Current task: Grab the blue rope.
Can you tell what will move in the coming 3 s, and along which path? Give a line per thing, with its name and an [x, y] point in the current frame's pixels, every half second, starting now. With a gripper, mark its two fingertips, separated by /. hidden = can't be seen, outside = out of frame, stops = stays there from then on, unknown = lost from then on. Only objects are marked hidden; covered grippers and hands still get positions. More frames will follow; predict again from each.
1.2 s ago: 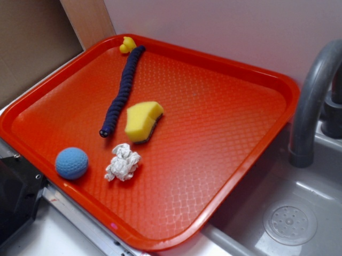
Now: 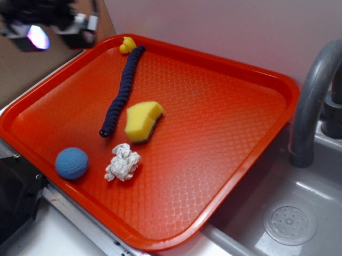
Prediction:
dark blue rope: [125, 90] [125, 90] [125, 90] [125, 90] [123, 86] [108, 72] [94, 59]
robot's right gripper: [43, 45]/[82, 43] [94, 61]/[129, 58] [110, 78]/[144, 79] [123, 81]/[149, 81] [124, 83]/[142, 84] [119, 80]/[135, 82] [94, 33]/[108, 37]

